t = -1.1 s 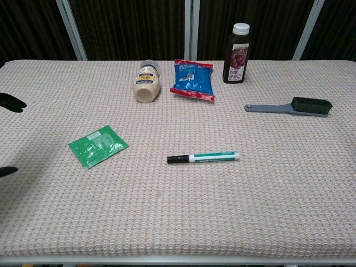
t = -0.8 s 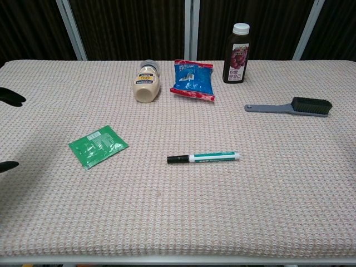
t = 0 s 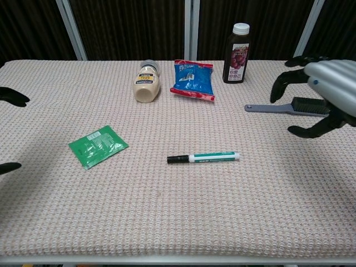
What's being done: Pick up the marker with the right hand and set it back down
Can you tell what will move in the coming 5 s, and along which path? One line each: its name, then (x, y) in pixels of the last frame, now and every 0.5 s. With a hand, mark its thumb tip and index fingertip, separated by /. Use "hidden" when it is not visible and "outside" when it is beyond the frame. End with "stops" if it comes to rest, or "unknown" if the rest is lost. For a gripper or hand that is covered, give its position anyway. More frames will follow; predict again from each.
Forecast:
green and white marker: (208, 157) (208, 157) (208, 157) (208, 157) (208, 158) (208, 158) (209, 157) (216, 142) (222, 111) (212, 80) (184, 78)
black marker cap: (178, 160) (178, 160) (178, 160) (178, 160) (178, 160) (179, 161) (180, 162) (186, 146) (191, 112) (180, 80) (154, 76)
left robot hand: (21, 165)/(29, 100) (28, 168)/(37, 103) (29, 169)/(40, 104) (30, 170)/(41, 105) (29, 172)/(41, 108) (27, 174)/(39, 111) (27, 176)/(38, 113) (32, 168)/(42, 107) (58, 140)/(65, 89) (107, 99)/(110, 66) (119, 83)/(118, 61)
right robot hand: (288, 129)/(273, 102) (246, 155)/(229, 134) (237, 157)/(226, 142) (230, 159)/(221, 147) (226, 161)/(217, 150) (224, 162)/(215, 152) (224, 160)/(216, 151) (232, 146)/(223, 136) (238, 116)/(230, 105) (229, 85)/(222, 74) (202, 85)/(195, 73)

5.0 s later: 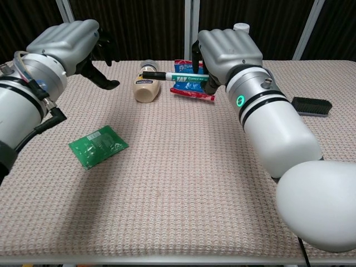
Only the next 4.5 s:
green and white marker: (184, 78) (171, 81) (161, 83) (160, 85) (160, 88) (162, 88) (185, 94) (221, 106) (219, 141) (219, 141)
black marker cap: (154, 76) (142, 79) (133, 82) (132, 83) (132, 87) (131, 88) (121, 100) (104, 120) (105, 146) (91, 166)
left robot hand: (119, 83)/(118, 61) (126, 86)/(124, 69) (128, 88)/(128, 73) (132, 91)/(131, 78) (133, 93)/(133, 83) (133, 94)/(131, 83) (123, 106)/(120, 97) (106, 125)/(103, 118) (98, 136)/(104, 100) (50, 127)/(51, 80)
right robot hand: (202, 85)/(195, 73) (189, 88)/(183, 77) (181, 91)/(175, 79) (179, 93)/(173, 81) (177, 95)/(172, 83) (179, 95)/(174, 84) (202, 101)/(197, 90) (236, 113)/(231, 102) (240, 135)/(231, 109) (297, 113)/(292, 78)

